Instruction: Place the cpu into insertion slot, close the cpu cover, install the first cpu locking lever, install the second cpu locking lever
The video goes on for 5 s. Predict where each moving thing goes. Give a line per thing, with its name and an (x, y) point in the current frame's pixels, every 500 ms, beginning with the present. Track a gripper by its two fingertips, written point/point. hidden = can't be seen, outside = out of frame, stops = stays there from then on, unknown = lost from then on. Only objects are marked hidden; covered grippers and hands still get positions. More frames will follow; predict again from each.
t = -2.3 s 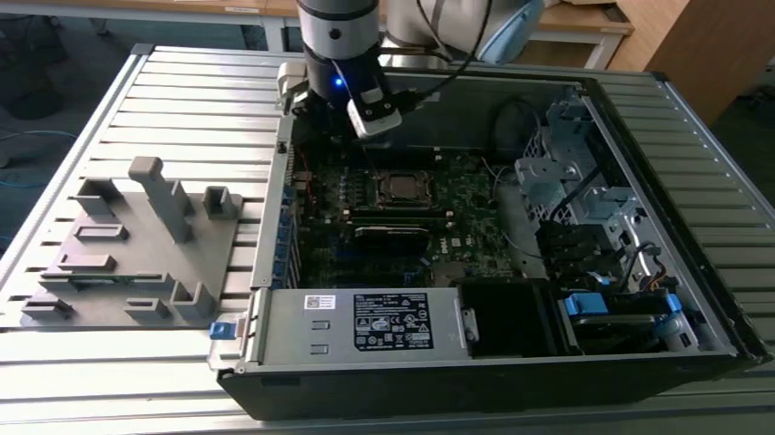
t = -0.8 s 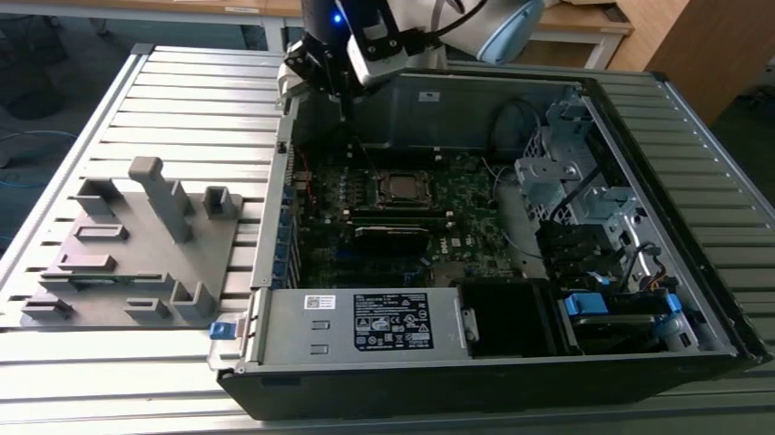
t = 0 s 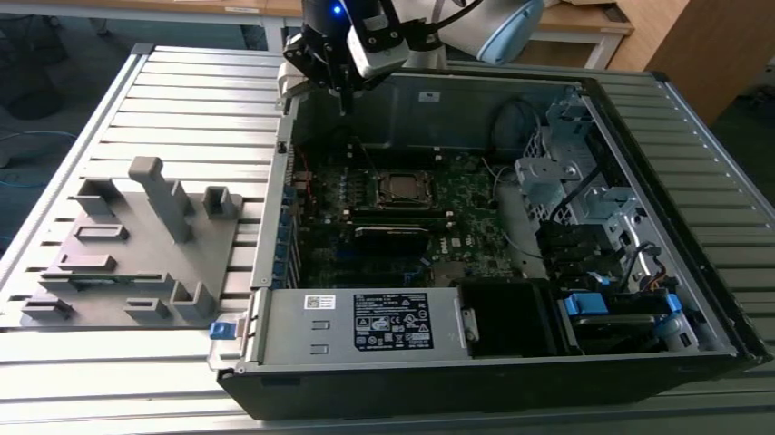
gripper: (351, 113)/(351, 113) (351, 114)/(351, 114) (351, 116)/(351, 116) (351, 116)/(351, 116) (351, 119)/(351, 119) (351, 121)/(351, 121) (351, 122)/(351, 122) (351, 122)/(351, 122) (351, 123)/(351, 123) (351, 127)/(351, 127) (351, 130)/(351, 130)

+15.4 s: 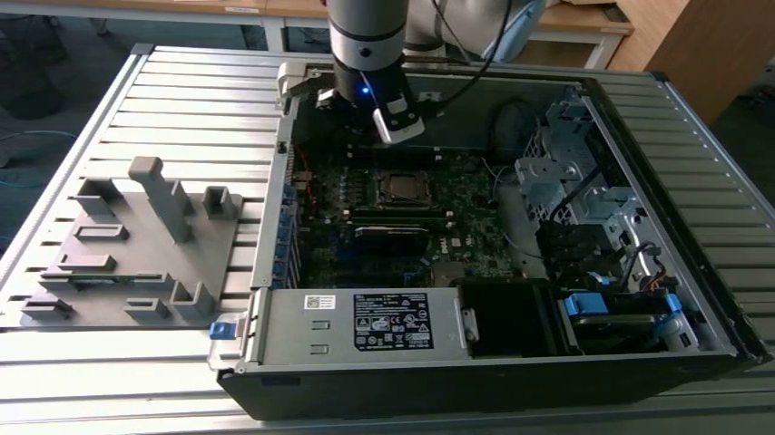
metal cpu locking lever: (383, 147) (388, 150) (393, 153) (399, 156) stops
gripper: (371, 143)/(371, 143) (384, 143)/(384, 143) (391, 143)/(390, 143) (391, 144)/(390, 144) (392, 149)/(391, 149) (392, 152)/(392, 152) stops

